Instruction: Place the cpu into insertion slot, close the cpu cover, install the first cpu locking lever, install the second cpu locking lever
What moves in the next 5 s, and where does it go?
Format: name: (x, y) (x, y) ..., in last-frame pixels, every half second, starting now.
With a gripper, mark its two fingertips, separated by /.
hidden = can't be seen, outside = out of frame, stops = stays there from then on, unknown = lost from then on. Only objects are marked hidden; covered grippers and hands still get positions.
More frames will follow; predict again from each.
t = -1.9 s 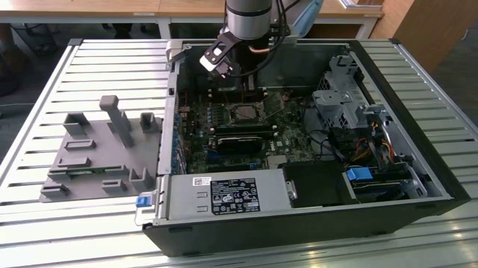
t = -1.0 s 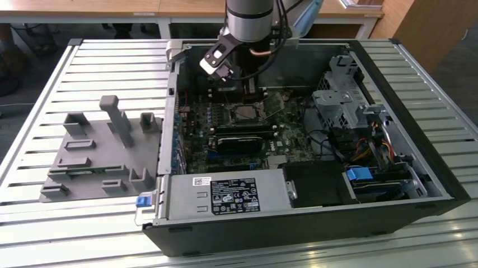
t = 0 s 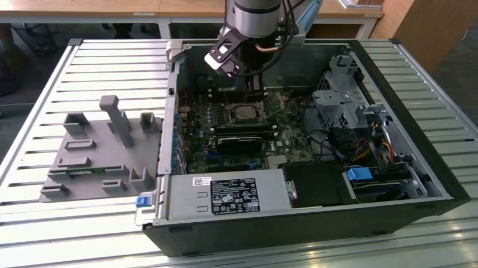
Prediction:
gripper: (253, 113)/(253, 112) (254, 110)/(254, 110) (258, 110)/(258, 109) (262, 109)/(262, 109) (265, 109)/(265, 109) (269, 108)/(269, 108) (272, 107)/(272, 107) (276, 106)/(276, 106) (278, 106)/(278, 106) (281, 106)/(281, 106) (284, 106)/(283, 106)

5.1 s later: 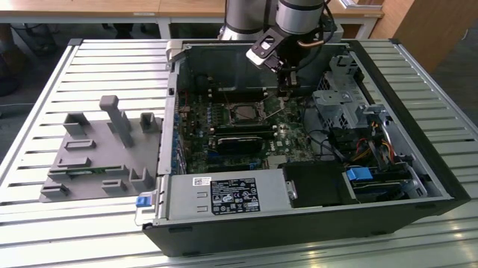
gripper: (284, 106)/(284, 106) (286, 106)/(286, 106) (288, 106)/(288, 105) (290, 106)/(290, 105) stops

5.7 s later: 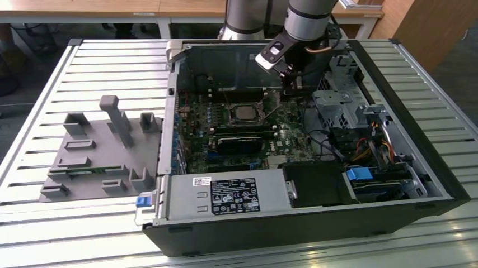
metal cpu socket cover: (270, 103) (268, 103) (267, 103) (265, 102) (263, 102) (261, 101) (259, 101) (258, 102) (256, 102) stops
gripper: (288, 108)/(288, 108) (285, 109)/(284, 108) (281, 109)/(281, 109) (278, 109)/(278, 109) (275, 110)/(275, 109) (272, 110)/(272, 110) (270, 110)/(270, 110) (268, 111)/(268, 110) (265, 112)/(265, 112) (262, 112)/(262, 112) (261, 114)/(260, 114)

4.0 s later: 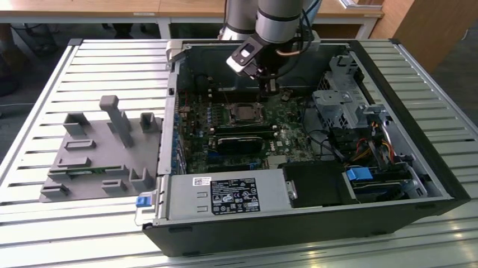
metal cpu socket cover: (256, 102) (255, 103) (253, 103) (252, 104) (250, 104) (249, 105) (248, 107) (247, 108) stops
gripper: (265, 112)/(265, 112) (262, 112)/(262, 112) (261, 114)/(260, 114) (258, 115)/(257, 115) (253, 117)/(253, 117) (252, 119)/(252, 118) (248, 119)/(248, 119) (245, 120)/(245, 120) (243, 121)/(243, 121) stops

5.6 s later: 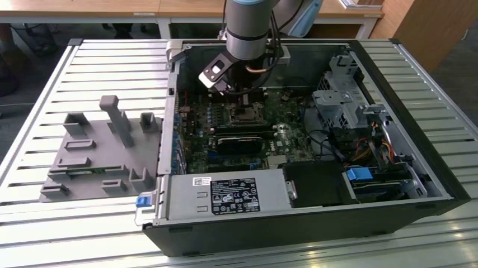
gripper: (243, 124)/(243, 123) (245, 123)/(245, 123) (245, 121)/(245, 121) (246, 120)/(246, 120) (247, 120)/(247, 120) (247, 120)/(247, 120) (247, 120)/(247, 120) (247, 120)/(247, 120) (247, 119)/(247, 119) (248, 118)/(248, 117) (248, 115)/(248, 115)

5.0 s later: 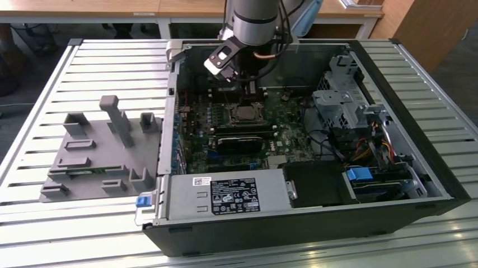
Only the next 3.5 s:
gripper: (248, 115)/(248, 115) (248, 111)/(248, 110) (249, 106)/(248, 106) stops

